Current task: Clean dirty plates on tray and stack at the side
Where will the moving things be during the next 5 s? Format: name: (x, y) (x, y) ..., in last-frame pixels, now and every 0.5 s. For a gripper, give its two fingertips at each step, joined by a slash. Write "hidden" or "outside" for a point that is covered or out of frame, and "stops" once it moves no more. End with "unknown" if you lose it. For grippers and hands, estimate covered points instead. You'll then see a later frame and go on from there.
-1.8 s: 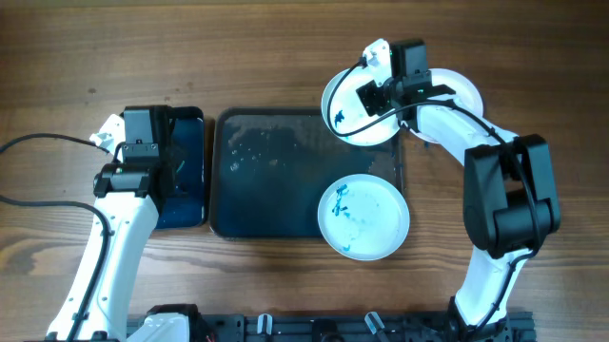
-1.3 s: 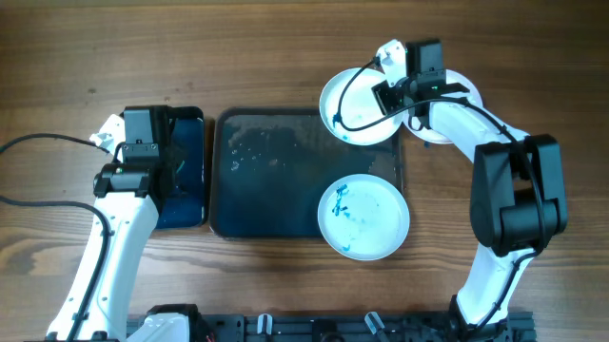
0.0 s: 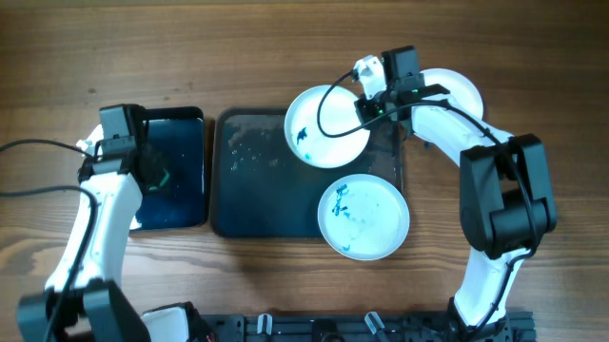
white plate with blue blot: (327, 126) (311, 141) (292, 153) (278, 159) (280, 159) (280, 159) (284, 146) (295, 113) (310, 92) (357, 109) (443, 97)
green sponge: (155, 174) (163, 174) (188, 159) (240, 148) (269, 169) (265, 172) (265, 173) hidden hidden hidden hidden
robot's left gripper: (142, 171)/(142, 171) (161, 175)/(161, 174) (155, 158)/(155, 158) (250, 142)/(250, 142) (268, 163)/(269, 163) (245, 155)/(245, 155) (245, 149)/(245, 148) (177, 135)/(177, 135) (164, 146)/(165, 146) stops
robot's right gripper: (358, 107)/(359, 107) (333, 125)/(333, 125) (325, 122)/(326, 122) (312, 138)/(312, 137) (312, 137)/(313, 137) (313, 138)/(313, 138) (313, 136)/(313, 136) (305, 91)/(306, 91) (306, 62)/(306, 62) (394, 61)/(394, 61) (488, 98)/(488, 98)

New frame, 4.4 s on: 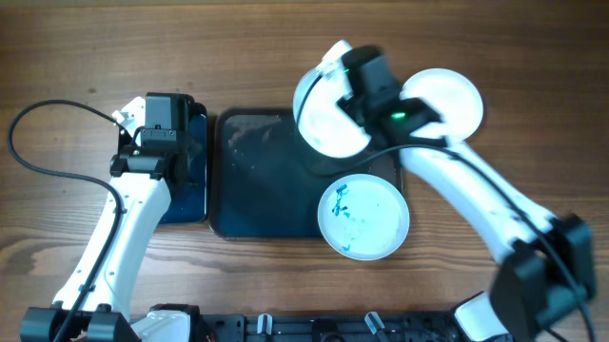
white plate with blue blot: (335, 112) (443, 96) (443, 100) (442, 103) stops
white plate with blue streaks: (364, 217) (364, 217) (364, 217) (364, 217) (346, 192) (318, 152) (307, 163) (298, 171) (297, 171) (299, 170) (305, 162)
green sponge: hidden hidden hidden hidden hidden (231, 126) (266, 134) (290, 140) (283, 135) (294, 120) hidden
robot's left gripper: (167, 147)/(167, 146) (168, 147)/(168, 146) (169, 147)/(169, 146) (171, 146)/(171, 146) (171, 145)/(172, 144) (234, 131)/(234, 131) (304, 140)/(304, 140) (273, 143)/(273, 143) (280, 136)/(280, 136) (292, 124)/(292, 124) (225, 123)/(225, 123)
robot's right gripper: (363, 77)/(363, 77) (487, 91)/(487, 91) (415, 103)/(441, 100) (367, 183)/(396, 171) (374, 184)/(374, 183) (353, 133)/(354, 133) (333, 149)/(333, 148) (331, 151)/(331, 151) (332, 151)/(332, 151) (333, 151)/(333, 150) (335, 145)/(336, 145)

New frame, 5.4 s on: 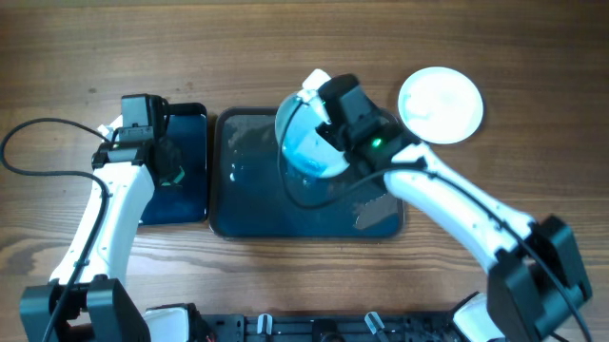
white plate with blue streaks: (315, 134) (317, 87) (336, 96) (394, 87) (468, 92) (445, 102) stops
robot's left gripper: (159, 165)/(160, 165) (173, 172)/(173, 172) (157, 172)/(167, 163) (135, 173)/(166, 141) stops
robot's right gripper: (338, 98)/(338, 98) (320, 56)/(321, 56) (323, 74)/(323, 74) (482, 65)/(483, 64) (507, 101)/(507, 102) (457, 107)/(480, 117) (438, 96)/(485, 107) (490, 161)/(548, 167) (459, 163)/(511, 166) (445, 170)/(492, 174) (444, 170)/(492, 175)

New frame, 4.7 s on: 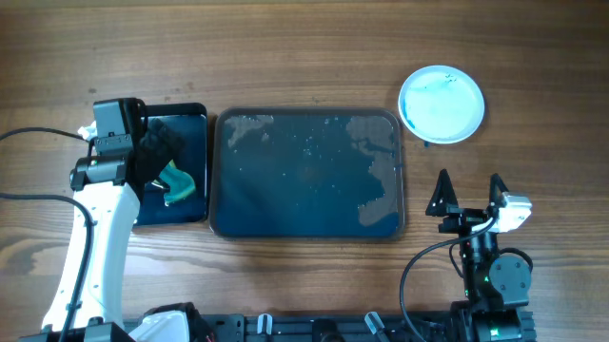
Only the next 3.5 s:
robot's left gripper: (134, 175)/(168, 140) (137, 176)/(171, 141) (136, 171)/(190, 161) (156, 176)/(209, 176) (167, 182)/(217, 183) stops

